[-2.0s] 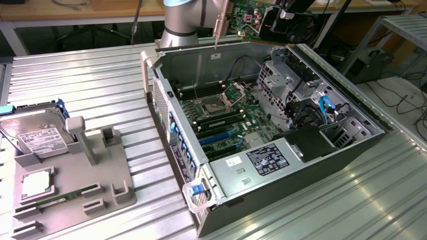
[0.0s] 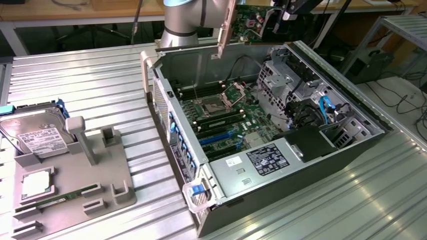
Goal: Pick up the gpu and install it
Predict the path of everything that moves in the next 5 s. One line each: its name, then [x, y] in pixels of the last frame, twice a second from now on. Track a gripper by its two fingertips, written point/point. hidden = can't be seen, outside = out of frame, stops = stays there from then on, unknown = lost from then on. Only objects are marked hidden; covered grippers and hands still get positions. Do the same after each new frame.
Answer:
graphics card with black fan: [266, 23] [266, 25] [266, 26] [266, 28] [266, 29] [265, 30] [265, 31] [264, 33] [264, 35] [263, 37] [262, 38]
gripper: [273, 25]/[279, 30] [273, 26]/[279, 31] [273, 27]/[278, 32] [272, 28]/[278, 33] [272, 29]/[278, 34] [271, 30]/[277, 36] [271, 33]/[276, 38] [270, 35]/[275, 40] [269, 37]/[275, 42] stops

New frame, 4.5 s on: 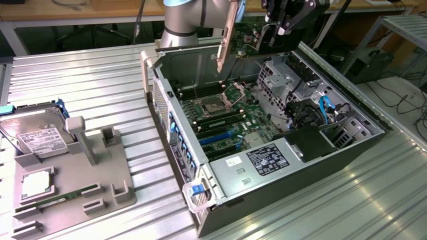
graphics card with black fan: [263, 37] [262, 38] [262, 40] [261, 44] [259, 48] [257, 54] [255, 59] [253, 63] [251, 67] [250, 70] [248, 74]
gripper: [269, 38]/[274, 44] [268, 39]/[274, 45] [268, 41]/[273, 47] [267, 45]/[272, 50] [265, 49]/[270, 55] [263, 53]/[269, 59] [261, 58]/[266, 64] [260, 61]/[265, 66] [259, 65]/[264, 70] [257, 69]/[262, 75] [255, 73]/[260, 78]

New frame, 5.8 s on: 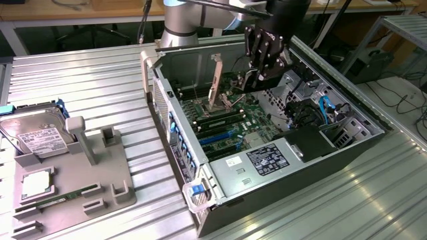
graphics card with black fan: [244, 80] [241, 83] [237, 86] [232, 89] [230, 93] [228, 97] [227, 102] [226, 105] [225, 107] [223, 110] [221, 113]
gripper: [253, 80]/[257, 85] [251, 83]/[255, 88] [245, 85]/[249, 90] [240, 87]/[244, 93] [240, 92]/[243, 97] [237, 98]/[241, 103] [235, 101]/[239, 106] [236, 102]/[240, 108] [235, 105]/[238, 111] [232, 108]/[236, 114] [231, 111]/[234, 117]

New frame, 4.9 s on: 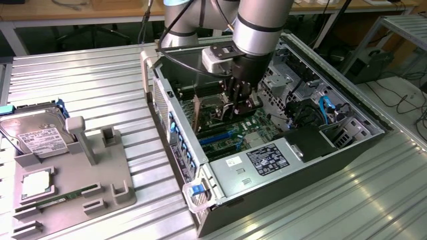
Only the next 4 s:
graphics card with black fan: [222, 112] [220, 115] [219, 118] [218, 121] [217, 124] stops
gripper: [231, 111]/[234, 116] [231, 114]/[234, 120] [228, 117]/[231, 122] [226, 120]/[229, 125] [225, 120]/[228, 126] stops

